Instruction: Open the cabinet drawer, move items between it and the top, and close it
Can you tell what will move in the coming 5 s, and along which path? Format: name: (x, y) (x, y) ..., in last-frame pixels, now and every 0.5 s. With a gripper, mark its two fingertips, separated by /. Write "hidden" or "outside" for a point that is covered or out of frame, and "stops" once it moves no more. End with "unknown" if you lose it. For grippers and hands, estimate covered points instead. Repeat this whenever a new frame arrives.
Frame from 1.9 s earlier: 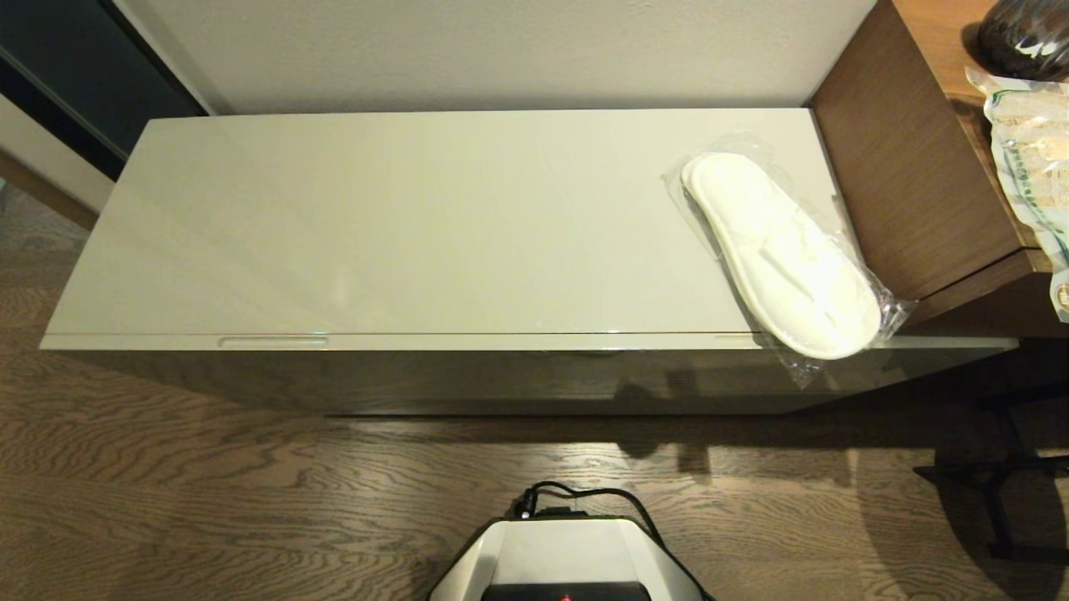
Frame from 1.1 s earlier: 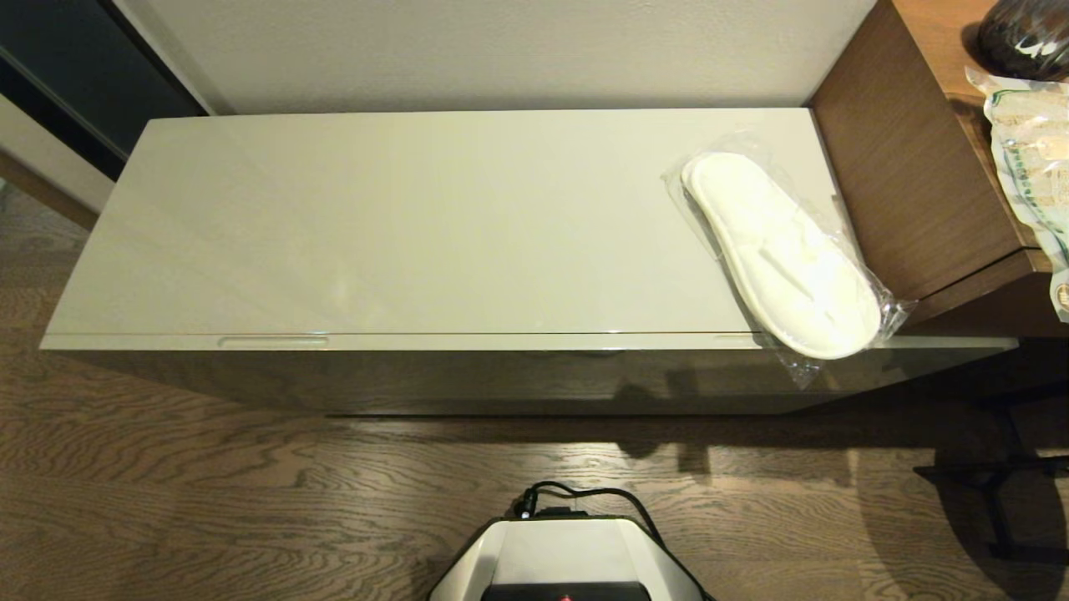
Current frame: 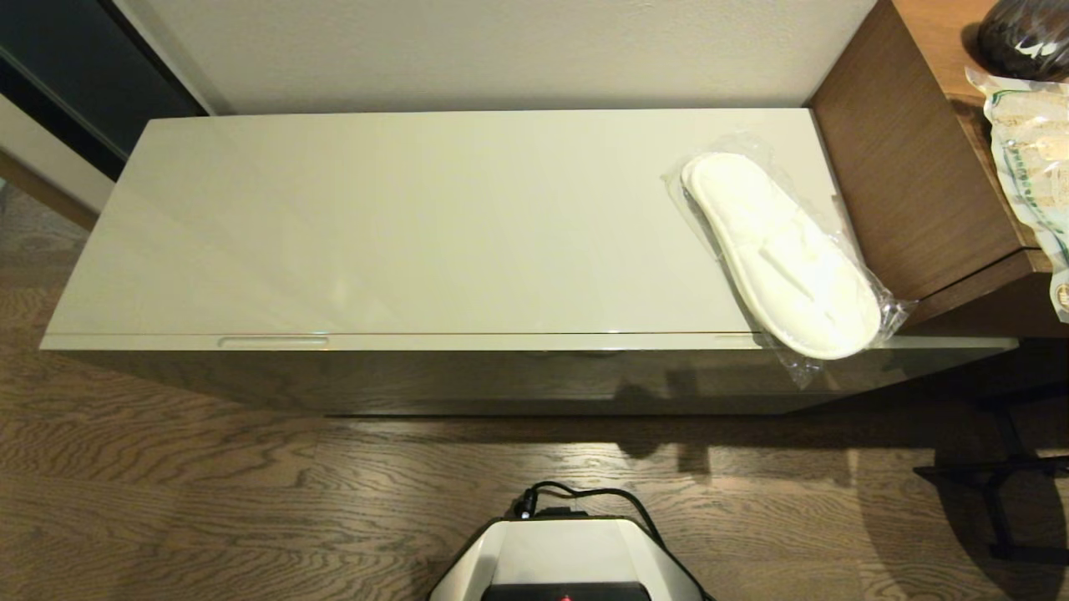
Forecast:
left gripper: outside outside outside outside (194, 414)/(10, 304) (208, 399)/(68, 315) (233, 375)/(166, 333) (256, 353)/(248, 346) (279, 345)/(272, 340) (291, 344)/(284, 339) (288, 349)/(281, 344)

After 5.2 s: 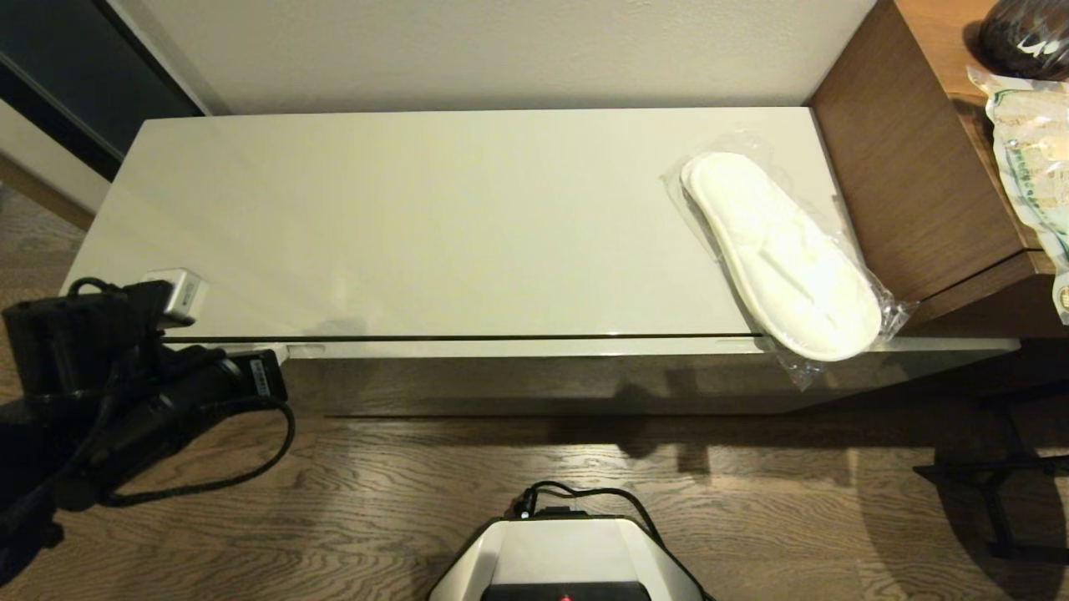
glossy cabinet drawer: (531, 379) (531, 379) (531, 376) (531, 376) (531, 376) (531, 376) (531, 375) (532, 377) (533, 381) (534, 410) (534, 436)
left gripper: (286, 352)/(279, 347) (250, 499)/(243, 494) (224, 513)/(218, 505) (253, 429)/(248, 422) (276, 360)/(270, 354) (285, 345)/(279, 339) (294, 340)/(287, 335) (292, 346)/(286, 341) (287, 358)/(280, 353) (279, 448)/(272, 443) (224, 559)/(220, 551)

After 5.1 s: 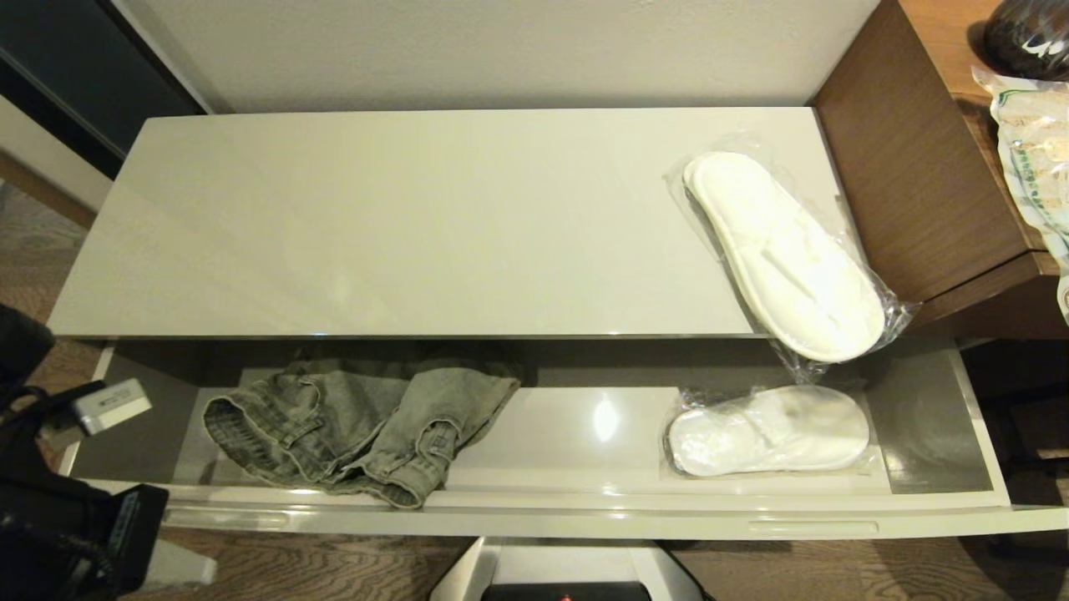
glossy cabinet drawer: (534, 439) (534, 453) (534, 456) (534, 456) (534, 469) stops
left gripper: (214, 573)/(210, 564) (215, 521)/(212, 513) (258, 494)/(252, 487) (274, 521)/(268, 514) (271, 583)/(264, 576) outside outside outside outside outside outside

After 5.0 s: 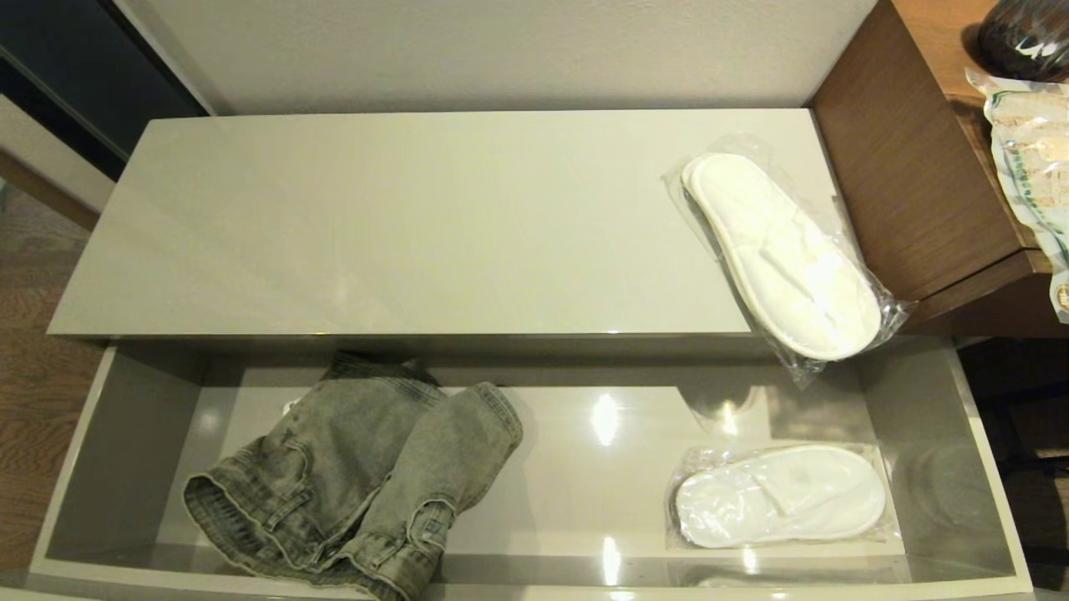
right gripper: outside outside outside outside outside outside outside outside outside (839, 270)/(845, 264) (794, 270)/(834, 270)

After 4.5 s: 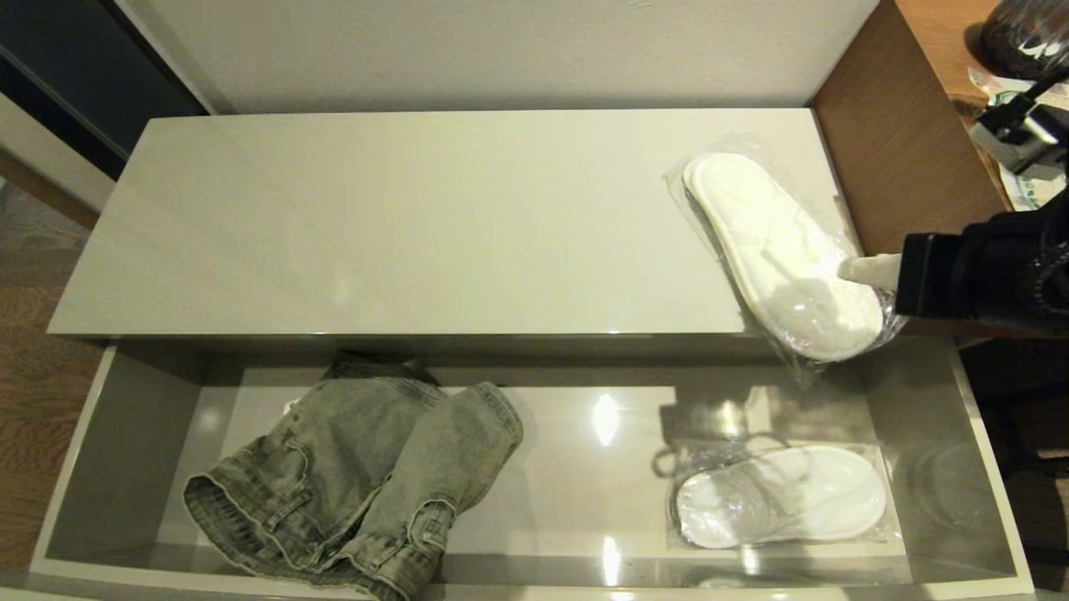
white slippers in plastic bag: (785, 259) (784, 253) (783, 249) (784, 254) (785, 258) (783, 272) (796, 294) (815, 302) (818, 340) (818, 385) (707, 442)
right gripper: (839, 270)/(845, 264) (791, 270)/(833, 270) (751, 270)/(820, 276) (759, 278)/(810, 283) (767, 286)/(800, 290) (776, 302)/(792, 306) (794, 351)/(805, 356) (813, 364)/(822, 369) (833, 414)/(841, 421) (854, 474)/(861, 483) (757, 516)/(764, 526)

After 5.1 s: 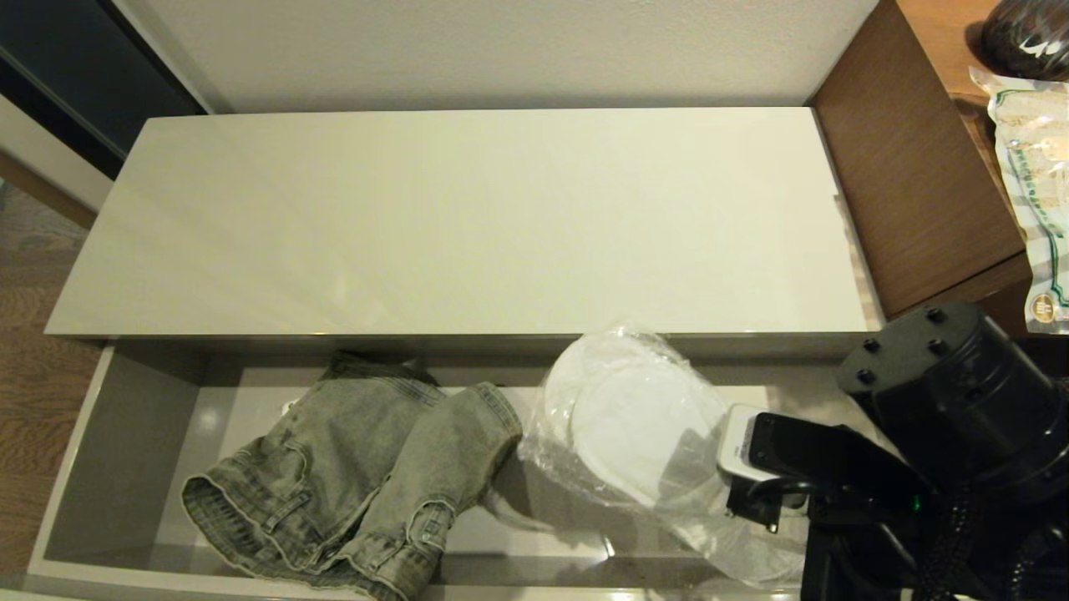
white slippers in plastic bag: (668, 457) (624, 501) (616, 502) (611, 500) stops
right gripper: (722, 528)/(728, 538) (675, 548)/(681, 558) (726, 514)/(741, 509) (785, 475)/(807, 456) outside outside outside outside outside outside outside

